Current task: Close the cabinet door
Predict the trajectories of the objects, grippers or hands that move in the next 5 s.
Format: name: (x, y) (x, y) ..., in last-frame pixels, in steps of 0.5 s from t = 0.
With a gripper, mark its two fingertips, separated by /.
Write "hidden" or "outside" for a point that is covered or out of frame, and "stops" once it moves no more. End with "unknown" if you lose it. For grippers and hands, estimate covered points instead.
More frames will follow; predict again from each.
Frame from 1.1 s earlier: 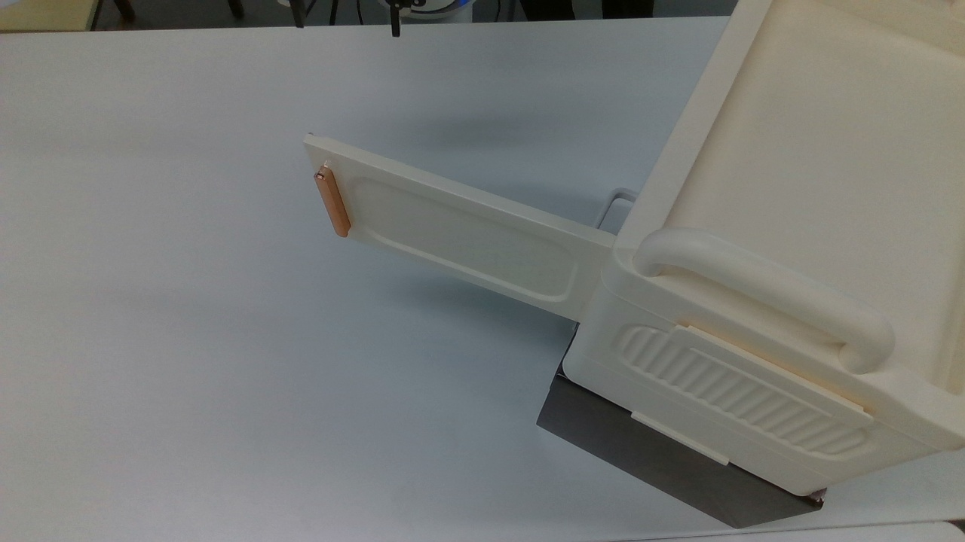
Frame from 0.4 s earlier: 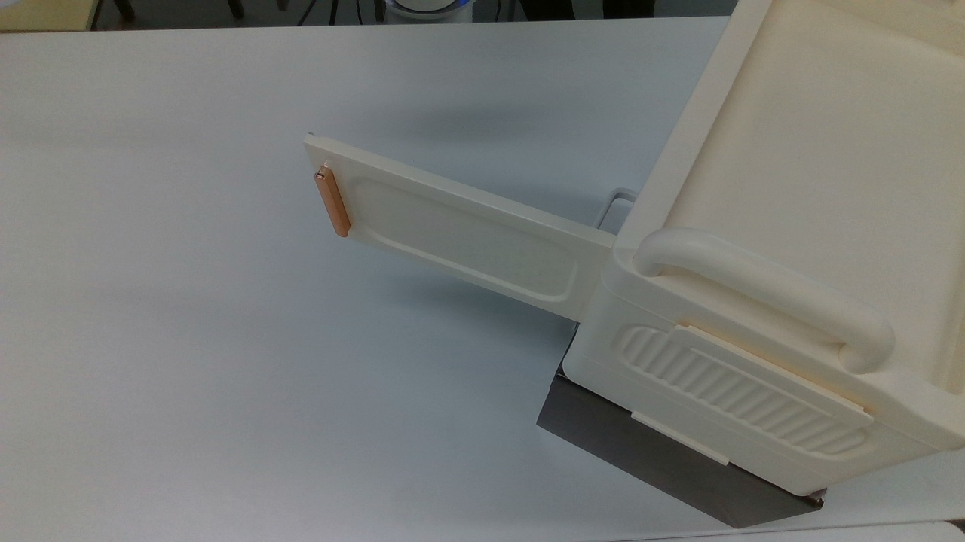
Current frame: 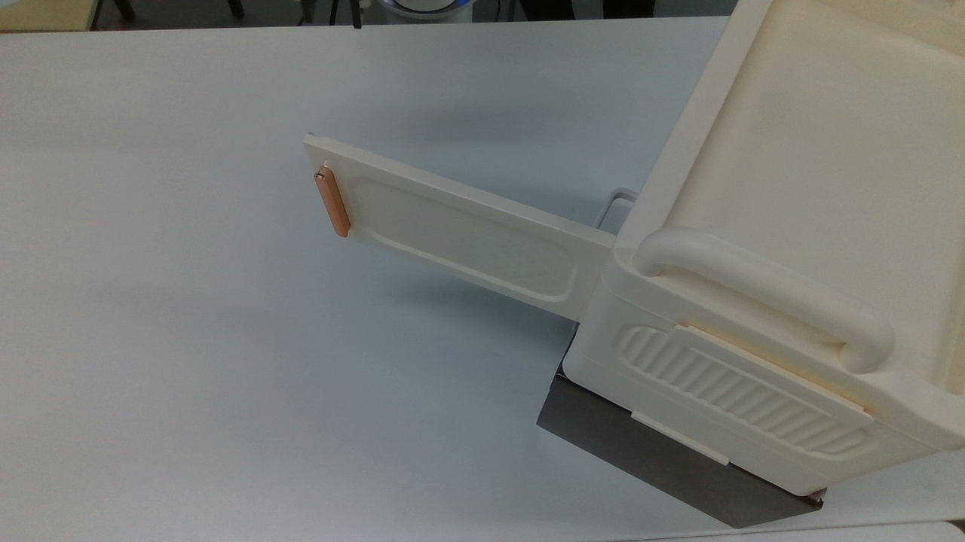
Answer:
cream cabinet door with copper handle: (460, 227) (460, 227) (460, 227) (460, 227) (460, 227) (460, 227) (460, 227) (488, 201) (537, 168) (613, 154) (660, 157)
gripper: (313, 17)/(360, 23) (336, 22)/(337, 22) (332, 29)/(332, 29) (260, 91)/(260, 91) (235, 178)/(235, 178) (248, 155)/(249, 155) (313, 172)/(314, 172) (353, 131)/(354, 131) (416, 92)/(416, 91) (599, 59)/(600, 58) (611, 63)/(612, 62)

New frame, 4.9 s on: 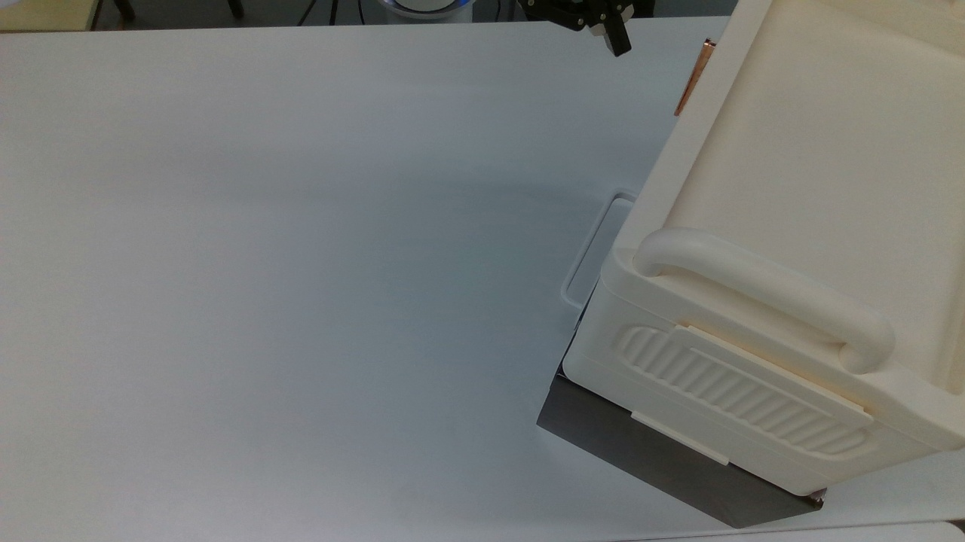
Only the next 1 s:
gripper: (623, 56)/(624, 56) (447, 96)/(447, 96) (333, 67)/(338, 68)

